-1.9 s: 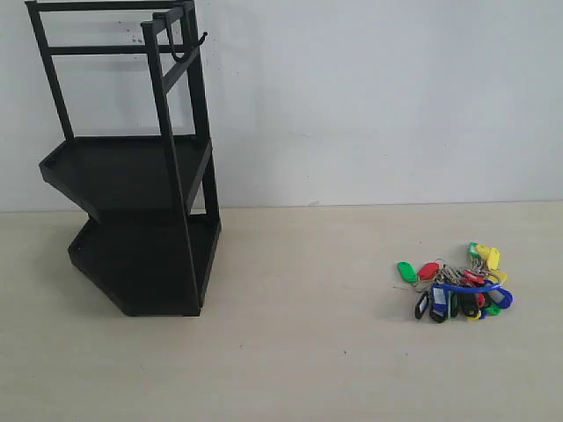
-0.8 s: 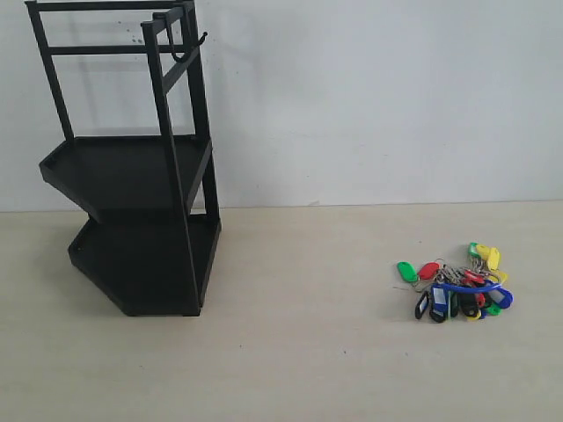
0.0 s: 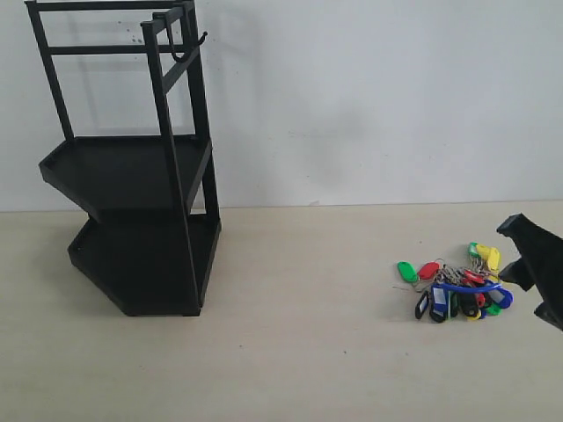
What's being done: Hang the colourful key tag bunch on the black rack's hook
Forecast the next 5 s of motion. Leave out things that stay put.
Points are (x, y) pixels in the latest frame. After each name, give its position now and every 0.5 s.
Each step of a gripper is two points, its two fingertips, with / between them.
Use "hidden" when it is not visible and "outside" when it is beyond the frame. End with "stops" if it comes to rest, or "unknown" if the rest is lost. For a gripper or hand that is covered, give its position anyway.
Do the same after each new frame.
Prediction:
colourful key tag bunch: (457, 284) (457, 284) (457, 284) (457, 284) (450, 287) (453, 241) (484, 218) (485, 230) (488, 218) (490, 205) (442, 206)
robot's right gripper: (503, 271)/(541, 308) (483, 276)/(514, 309) (476, 283)/(503, 315) (464, 276)/(488, 307) (474, 286)/(476, 288) (485, 217)/(489, 219) (538, 145)/(543, 145) (544, 164)/(549, 164) (545, 159)/(550, 158) (527, 145)/(532, 145) (479, 142)/(484, 141)

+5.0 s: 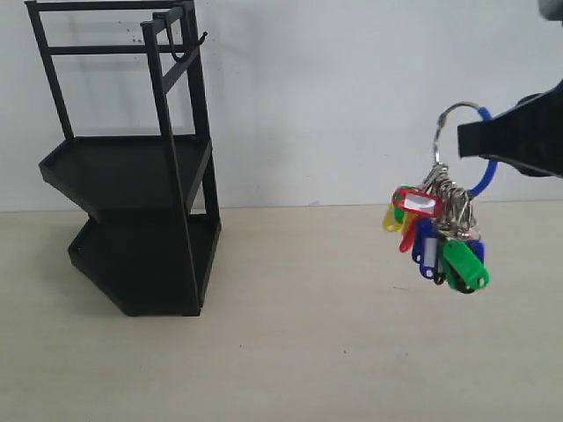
colourful key tag bunch: (442, 206) (355, 179) (258, 138) (199, 117) (186, 118) (204, 132) (202, 142) (198, 142) stops
robot's right gripper: (479, 142)/(484, 141) (384, 119)/(389, 119) (274, 82)/(278, 81) (222, 64)/(226, 64) (203, 70)/(207, 70) (203, 89)/(207, 88) (171, 73)/(233, 70) (177, 67)/(239, 62) (264, 102)/(325, 91) (391, 123)/(425, 112) (551, 361)/(551, 360)

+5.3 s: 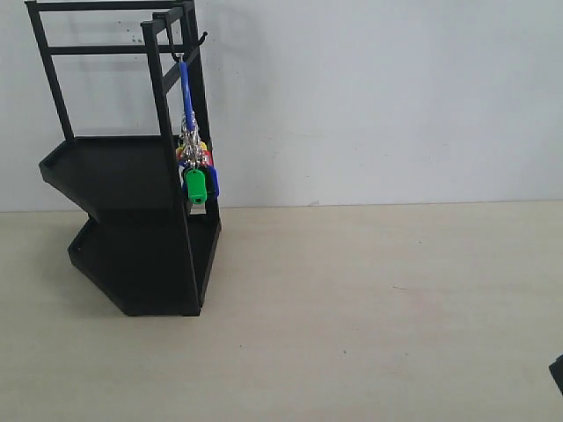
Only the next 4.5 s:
robot's right gripper: outside (561, 378)/(561, 378) (550, 221)/(551, 221) outside outside outside outside stops

